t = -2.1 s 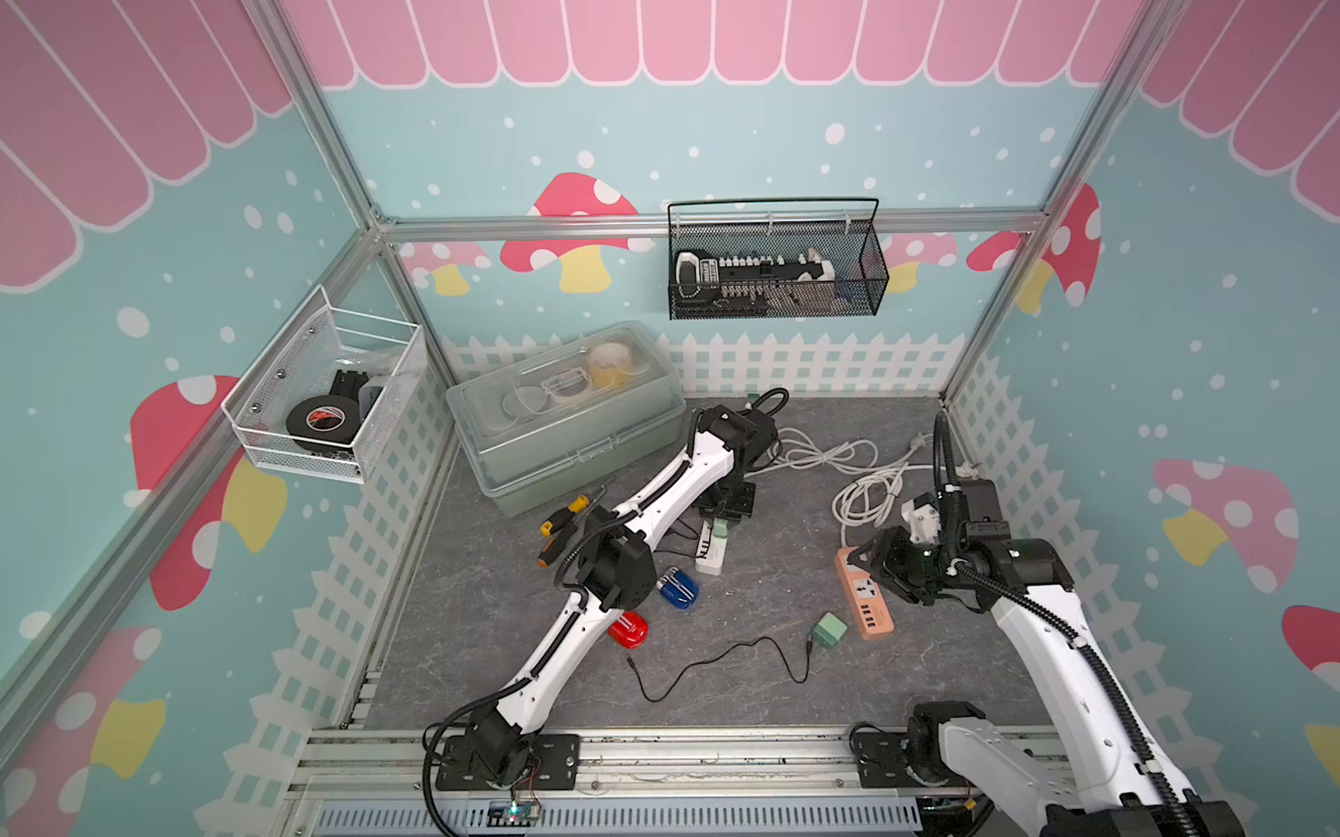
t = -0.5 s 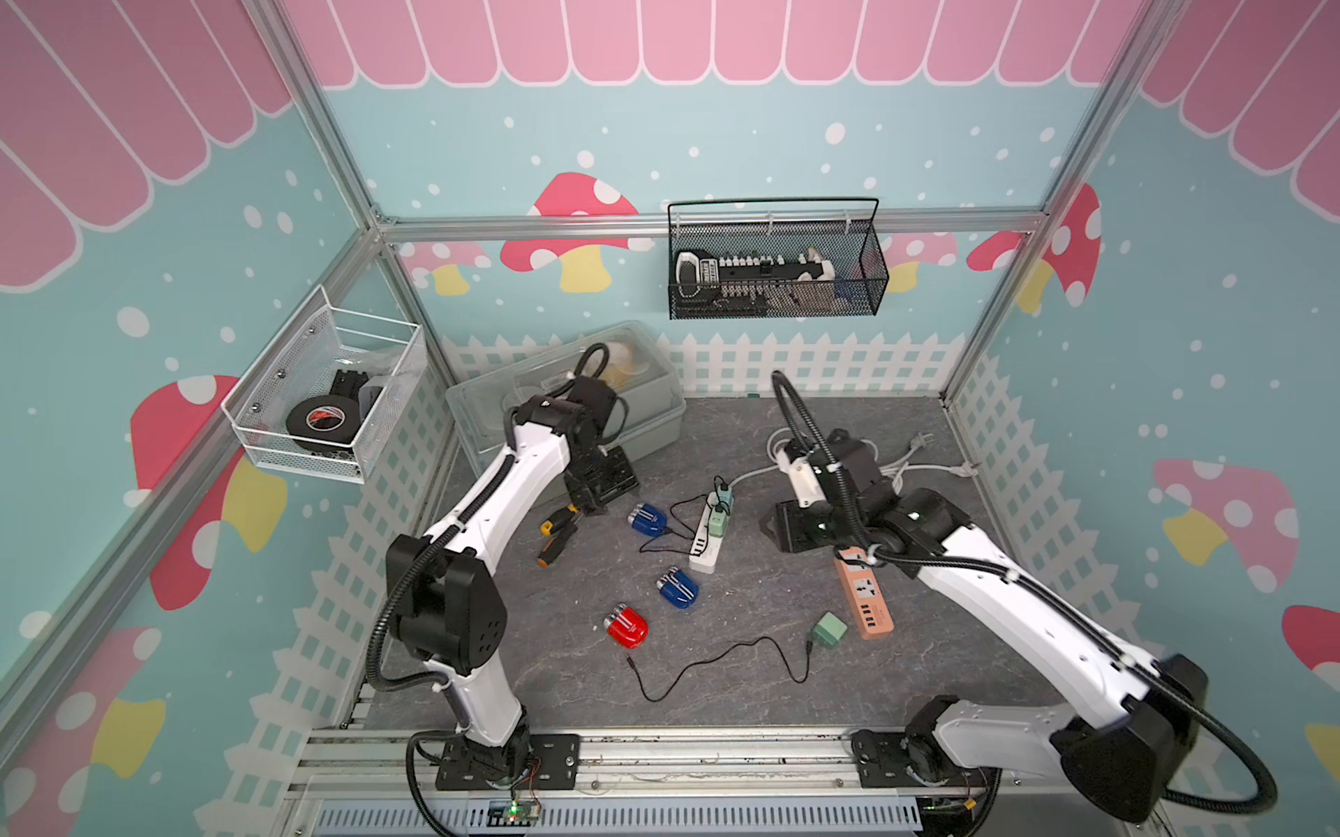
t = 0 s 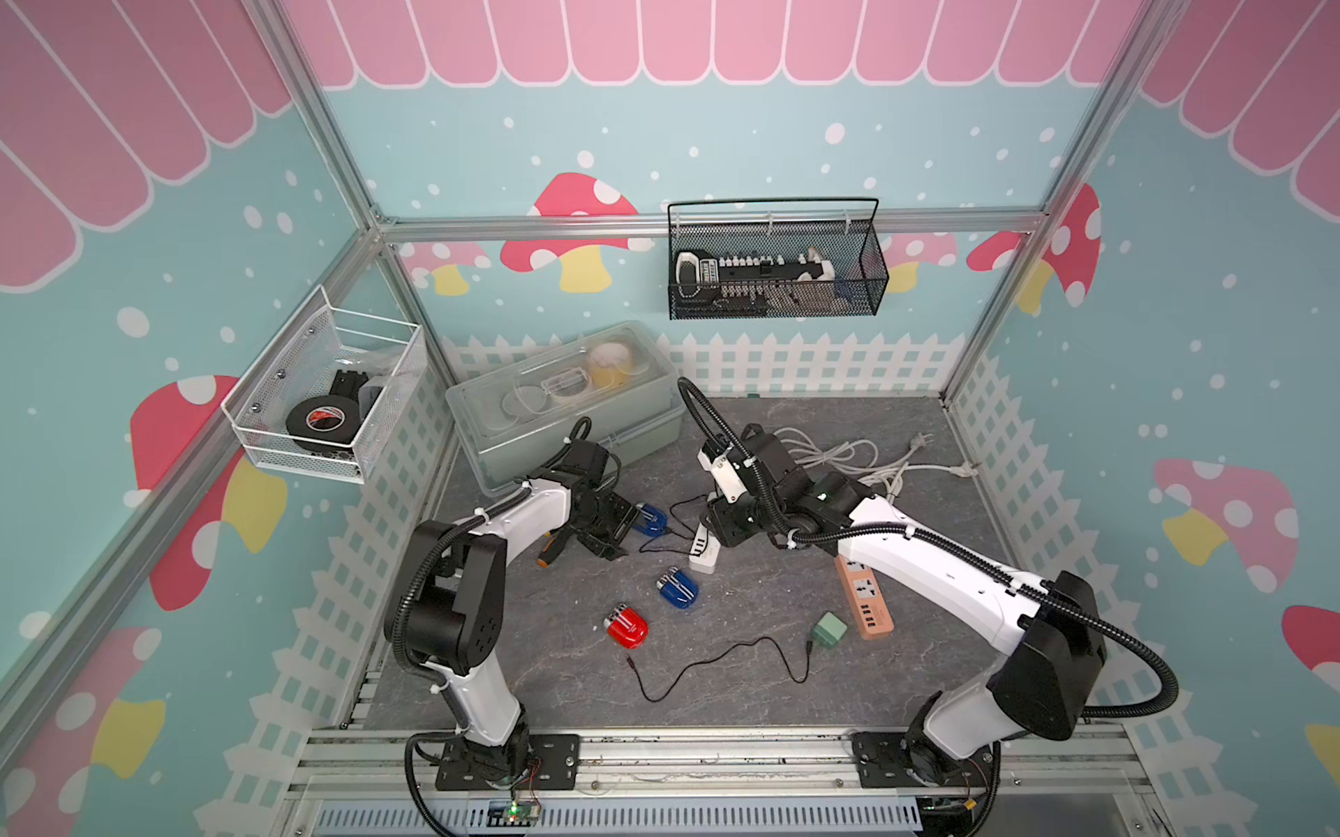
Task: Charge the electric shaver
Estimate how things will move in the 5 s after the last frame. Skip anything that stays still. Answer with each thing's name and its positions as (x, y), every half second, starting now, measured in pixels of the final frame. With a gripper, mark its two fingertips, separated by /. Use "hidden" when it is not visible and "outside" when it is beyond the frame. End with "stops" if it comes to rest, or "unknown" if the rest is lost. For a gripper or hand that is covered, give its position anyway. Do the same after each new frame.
robot's left gripper: (629, 550)/(644, 526) (648, 562)/(658, 547) (668, 558)/(669, 557) (681, 534)/(682, 534) (689, 520)/(690, 520) (694, 519)/(694, 518) (701, 520)/(701, 520) (680, 507)/(696, 497) (706, 505)/(716, 498) stops
robot's right gripper: (702, 519)/(723, 507) (713, 516)/(735, 505) (708, 517)/(729, 508) (707, 496)/(728, 500) (705, 498)/(720, 520) (704, 481)/(711, 504) (707, 483)/(707, 484) (728, 482)/(729, 482) (719, 515)/(720, 515) stops

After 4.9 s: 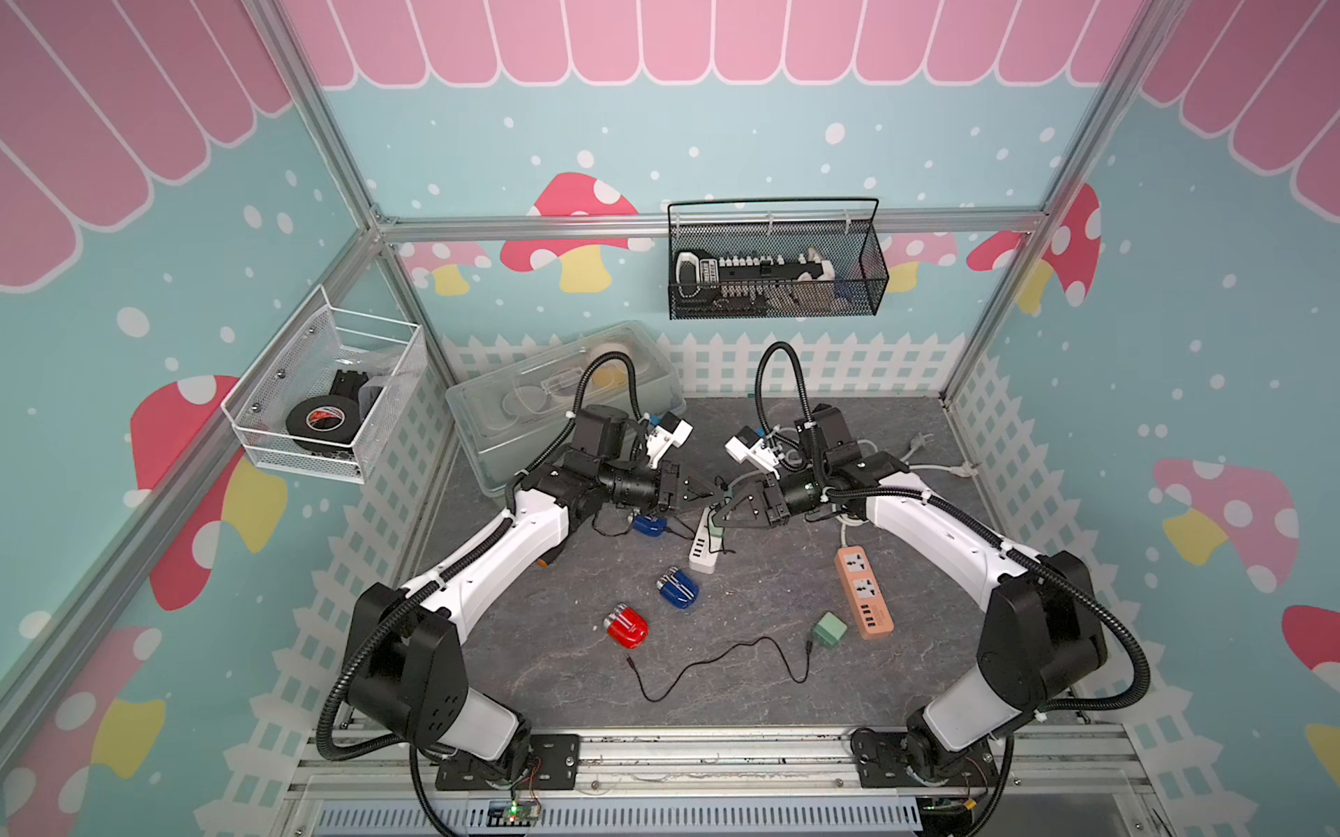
robot's left gripper: (713, 501)/(721, 497) (722, 500)/(726, 499) (721, 494)/(721, 494) (692, 456)/(692, 455) (689, 448)/(689, 447) (689, 447)/(689, 447) (688, 451)/(688, 450) (648, 507)/(656, 479) (660, 598)/(681, 566) (666, 607)/(693, 580) (665, 603)/(690, 579)
robot's right gripper: (714, 522)/(714, 522) (712, 520)/(712, 520) (709, 514)/(713, 516) (704, 481)/(710, 490) (693, 446)/(692, 457) (691, 446)/(691, 451) (691, 453)/(691, 453) (705, 476)/(706, 476) (718, 525)/(719, 525) (734, 524)/(734, 524) (737, 528)/(737, 528)

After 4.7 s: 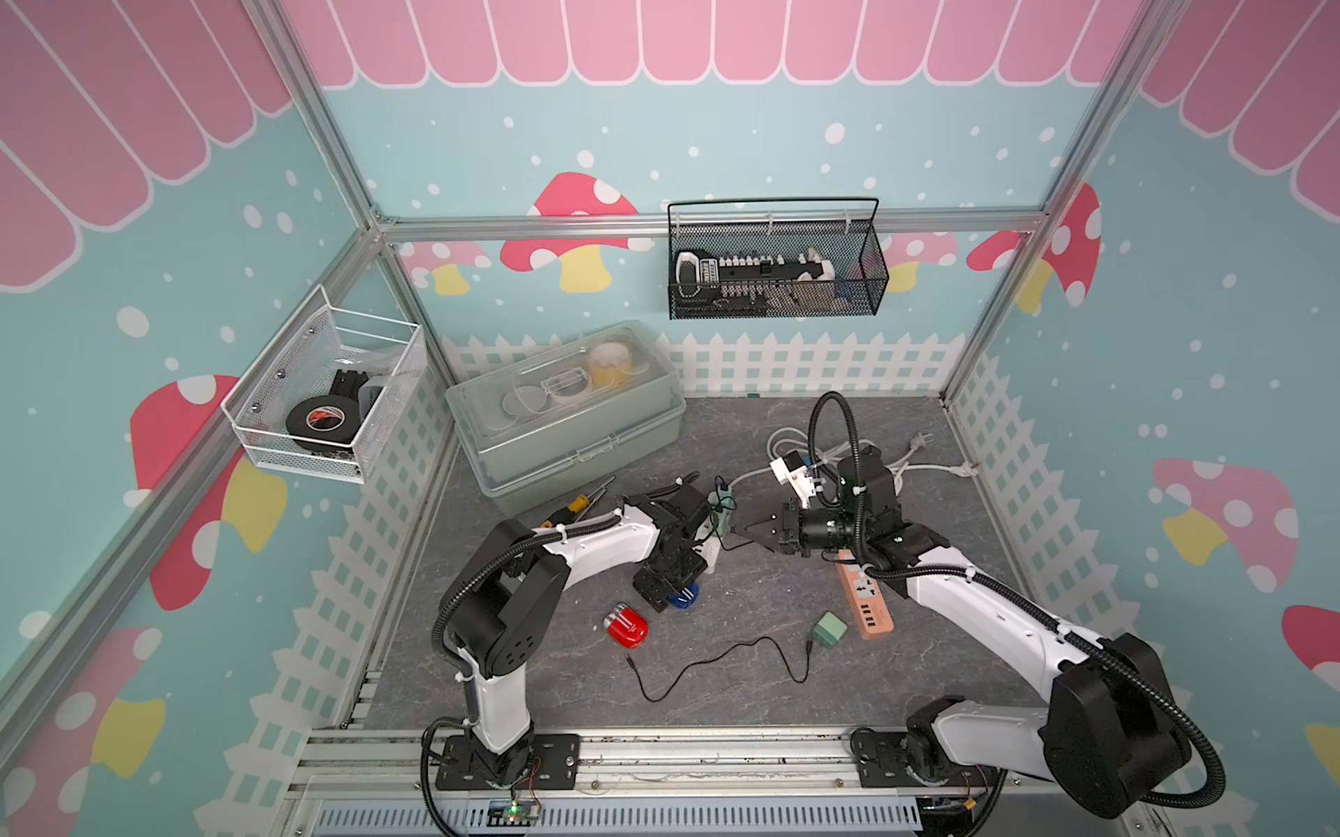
blue electric shaver: (680, 592) (679, 592) (667, 561) (654, 522) stops
robot's left gripper: (665, 605)/(692, 579) (666, 601)/(687, 582) (655, 570)/(670, 547) (649, 532)/(657, 504) stops
robot's right gripper: (736, 529)/(736, 529) (737, 528)/(737, 528) (734, 528)/(734, 528) (691, 523)/(692, 524) (680, 515)/(680, 516) stops

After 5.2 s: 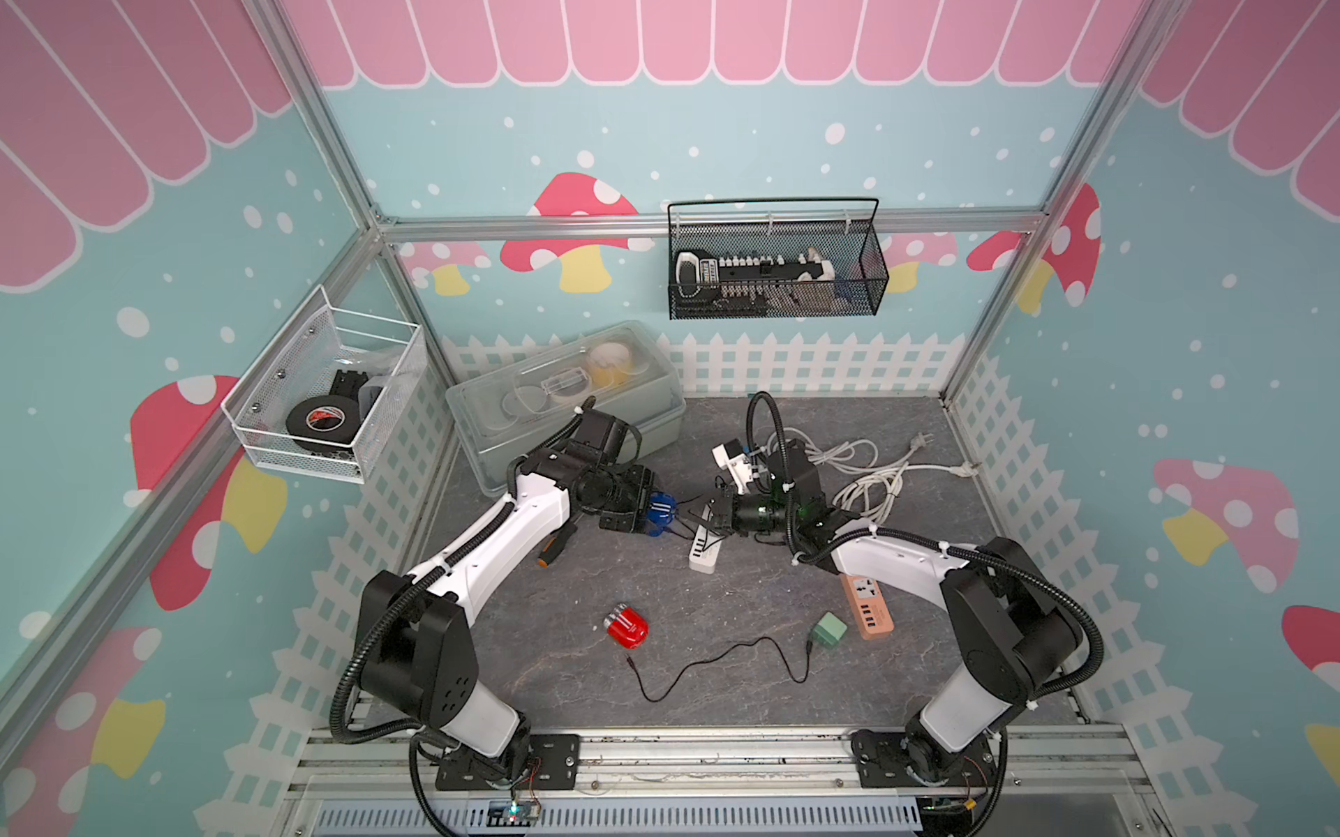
robot's left gripper: (657, 523)/(663, 494) (657, 523)/(663, 494) (655, 522)/(661, 493) (656, 522)/(662, 493) (657, 523)/(663, 494) (658, 523)/(664, 494) (658, 524)/(665, 495) (659, 522)/(666, 493) (656, 521)/(662, 493) (658, 518)/(662, 489) (628, 540)/(637, 513)
robot's right gripper: (679, 510)/(679, 511) (688, 513)/(688, 513) (687, 515)/(687, 515) (684, 512)/(684, 512) (681, 512)/(681, 512) (681, 512)/(681, 512) (683, 511)/(683, 511) (680, 510)/(680, 510) (674, 510)/(675, 510) (672, 503)/(673, 503) (721, 491)/(735, 497)

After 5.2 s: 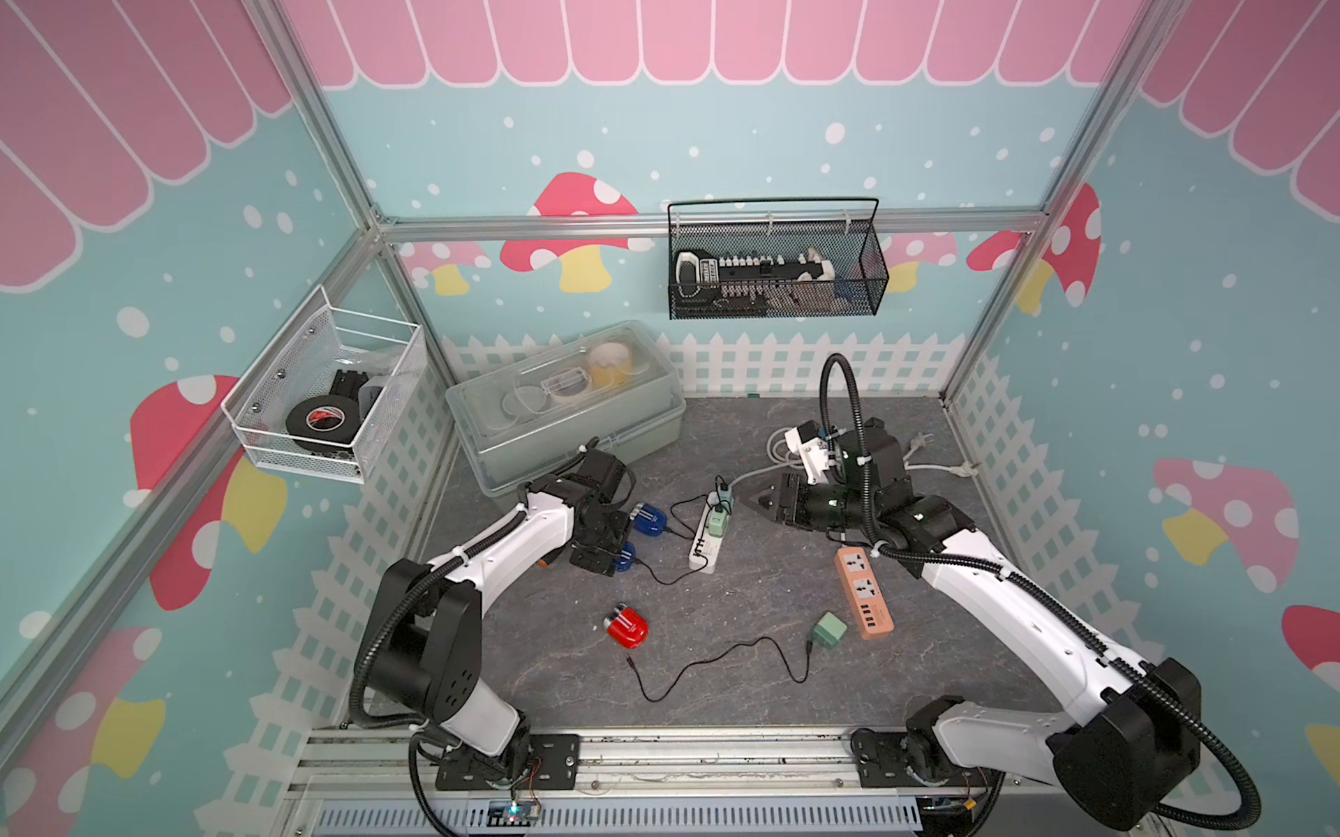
black charging cable: (720, 657) (720, 657) (720, 657) (720, 657) (719, 655) (710, 621) (706, 567) (715, 543) (716, 529) stops
robot's left gripper: (611, 568)/(622, 541) (602, 576)/(613, 552) (604, 572)/(618, 539) (602, 568)/(621, 533) (602, 564)/(623, 529) (611, 553)/(631, 521) (713, 516)/(724, 476) (778, 519)/(779, 477) (786, 493)/(786, 479) stops
robot's right gripper: (741, 497)/(758, 503) (778, 533)/(799, 540) (820, 610)/(842, 618) (802, 647)/(825, 660) (802, 638)/(814, 646) (805, 628)/(806, 629) (797, 501)/(798, 502) (793, 483)/(793, 484) stops

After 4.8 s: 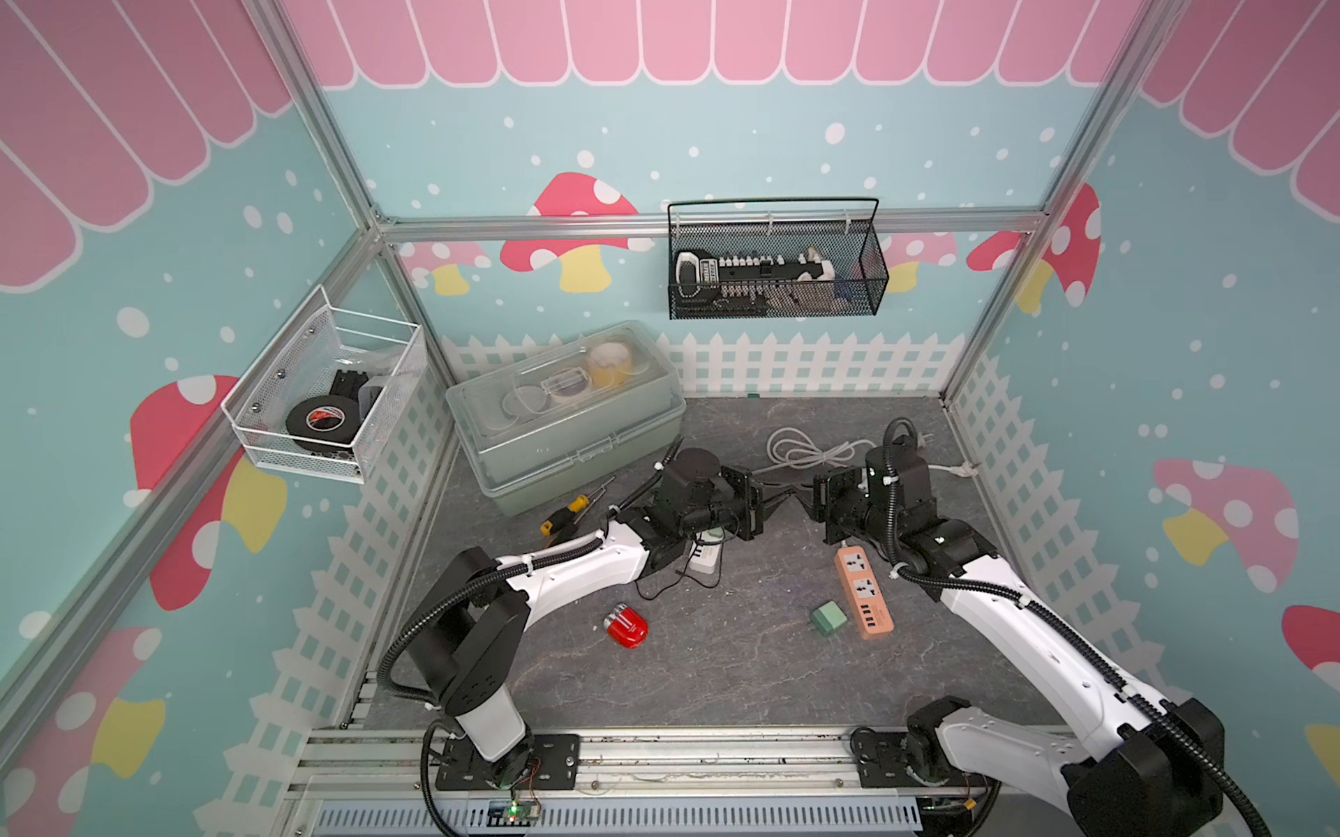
green charger adapter: (829, 617) (829, 617) (829, 617) (829, 617) (820, 611) (814, 607) (814, 607) (812, 592) (810, 582) stops
robot's left gripper: (790, 493)/(790, 488) (792, 489)/(792, 487) (792, 491)/(791, 490) (760, 492)/(760, 491) (749, 484)/(749, 484) (741, 479)/(741, 478) stops
robot's right gripper: (794, 486)/(794, 487) (794, 483)/(794, 484) (798, 478)/(797, 501) (829, 603)/(841, 638) (815, 584)/(834, 620) (777, 552)/(802, 579) (776, 596)/(800, 632) (798, 570)/(822, 604) (803, 567)/(827, 604) (802, 550)/(820, 589) (807, 564)/(824, 597)

